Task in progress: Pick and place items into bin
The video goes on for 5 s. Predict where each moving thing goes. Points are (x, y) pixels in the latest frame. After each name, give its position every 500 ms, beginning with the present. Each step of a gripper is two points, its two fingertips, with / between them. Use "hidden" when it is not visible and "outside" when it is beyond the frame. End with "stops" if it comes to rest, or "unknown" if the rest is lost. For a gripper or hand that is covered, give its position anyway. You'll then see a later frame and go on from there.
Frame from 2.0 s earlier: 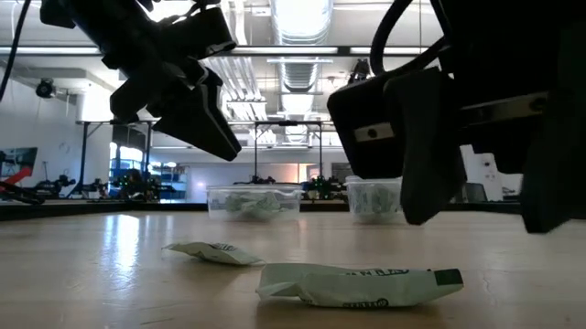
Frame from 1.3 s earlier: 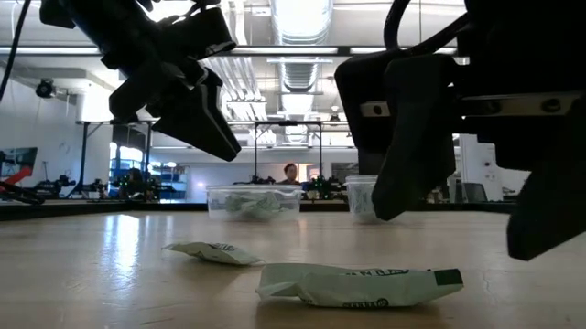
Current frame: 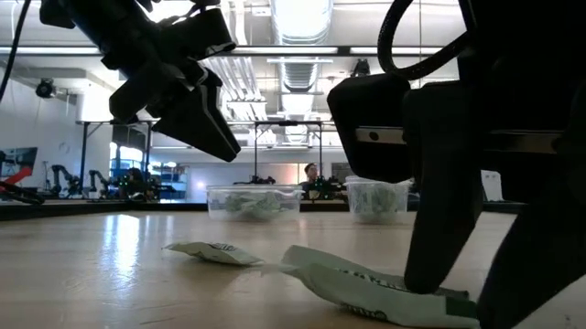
pale green packet with dark end mark: (375, 291) (362, 274) (366, 243) (377, 160) (366, 145) (367, 144) (374, 158) (377, 174) (378, 189) stops
robot's left gripper: (236, 151)/(233, 157) (236, 151)/(233, 157) (236, 151)/(232, 158) (236, 151)/(233, 158) (236, 151)/(233, 157) (238, 151)/(235, 157) (239, 155)/(237, 161) (241, 154)/(238, 161) (241, 154)/(238, 161) (238, 160)/(232, 164) (235, 153)/(216, 151)
robot's right gripper: (440, 309)/(401, 291) (413, 292)/(413, 292) (405, 249)/(404, 249) (408, 170)/(408, 170) (381, 147)/(381, 147) (379, 145)/(379, 145) (381, 162)/(381, 162) (386, 170)/(386, 170) (392, 177)/(391, 175) (393, 138)/(389, 136) (430, 96)/(421, 97)

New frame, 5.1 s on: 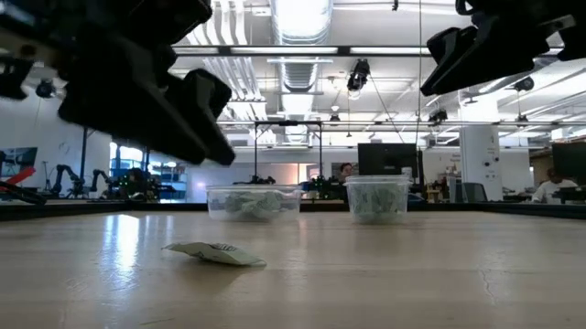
pale green printed packet: (214, 253) (214, 253) (217, 253) (218, 251) (240, 205) (272, 145) (269, 162) (264, 190) (263, 197) stops
robot's left gripper: (230, 163)/(208, 164) (232, 210)/(210, 216) (219, 256)/(195, 267) (210, 265)/(201, 270) (246, 202)/(245, 202) (266, 132)/(266, 132) (268, 156)/(268, 156) (261, 164)/(264, 167) (263, 151)/(266, 157) (255, 55)/(258, 55) (212, 61)/(214, 60)
robot's right gripper: (434, 93)/(425, 94) (434, 93)/(426, 94) (434, 94)/(427, 95) (434, 95)/(427, 96) (433, 94)/(427, 95) (432, 93)/(426, 94) (433, 95)/(427, 96) (434, 96)/(428, 96) (426, 81)/(420, 81) (428, 21)/(424, 22) (452, 39)/(448, 42)

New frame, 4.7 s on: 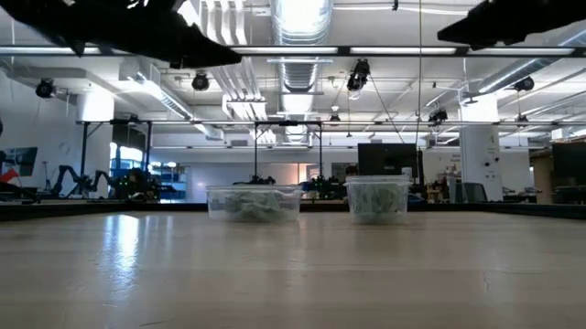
robot's left gripper: (238, 57)/(239, 57) (199, 62)/(199, 61) (176, 64)/(176, 62) (166, 65)/(164, 63) (155, 73)/(151, 71) (154, 94)/(148, 92) (154, 95)/(149, 93) (155, 100)/(150, 98) (155, 104)/(150, 103) stops
robot's right gripper: (440, 35)/(436, 37) (453, 51)/(449, 54) (464, 44)/(459, 47) (478, 47)/(473, 50) (468, 60)/(464, 63) (469, 79)/(464, 82) (468, 85)/(463, 88) stops

